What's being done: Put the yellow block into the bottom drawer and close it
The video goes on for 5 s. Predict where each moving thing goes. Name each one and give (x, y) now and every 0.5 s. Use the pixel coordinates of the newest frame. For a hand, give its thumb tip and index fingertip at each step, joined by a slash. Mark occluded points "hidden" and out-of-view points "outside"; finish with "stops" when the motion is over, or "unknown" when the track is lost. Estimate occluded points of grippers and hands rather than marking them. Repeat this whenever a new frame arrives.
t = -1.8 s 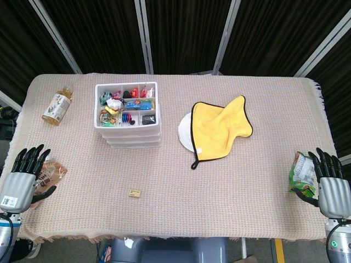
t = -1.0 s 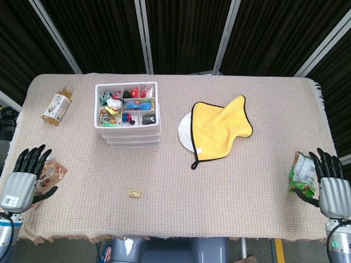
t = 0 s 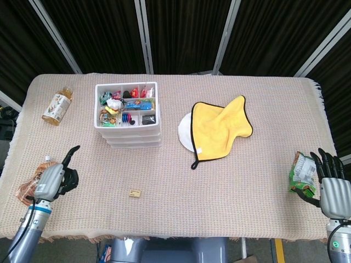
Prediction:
translucent bottom drawer: (135, 138) (135, 138) (135, 138) (135, 138) (135, 138) (135, 138) (136, 138) (136, 138) (137, 141) (137, 145) (137, 146)
left robot hand: (75, 171)/(80, 146) (103, 168)/(107, 149) (123, 163)/(127, 149) (131, 160)/(133, 147) (134, 159)/(136, 147) (137, 156)/(141, 146) (139, 155)/(144, 145) (141, 156)/(145, 146) (142, 160)/(146, 149) (139, 167)/(146, 156) (133, 169)/(142, 155)

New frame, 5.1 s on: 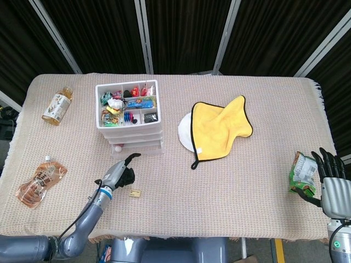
yellow block: (135, 193) (135, 193) (135, 193) (135, 193) (135, 193) (135, 193) (135, 193) (135, 193) (135, 193) (136, 190) (134, 177)
translucent bottom drawer: (137, 146) (137, 146) (137, 146) (138, 150) (138, 154) stops
left robot hand: (132, 169)/(140, 155) (120, 165)/(127, 152) (115, 163)/(121, 152) (116, 168)/(124, 160) (115, 173)/(124, 164) (119, 186)/(126, 170) (122, 196)/(127, 177) (125, 198)/(130, 182) (132, 197)/(136, 185) (135, 194)/(138, 186) (133, 182)/(136, 173)

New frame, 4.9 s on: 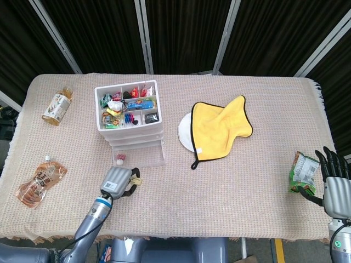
yellow block: (136, 181) (127, 163) (131, 157) (131, 157) (131, 157) (131, 157) (131, 156) (130, 152) (129, 146) hidden hidden
translucent bottom drawer: (138, 155) (138, 155) (138, 155) (138, 155) (138, 155) (138, 155) (138, 154) (137, 150) (136, 143) (136, 138) (136, 138)
left robot hand: (135, 185)/(138, 177) (126, 168)/(129, 159) (126, 163)/(132, 146) (124, 169)/(135, 153) (137, 179)/(143, 170) (139, 183)/(145, 175) (141, 185)/(147, 177) (140, 178)/(145, 171) (135, 169)/(139, 160) (129, 161)/(133, 152) (129, 162)/(133, 153)

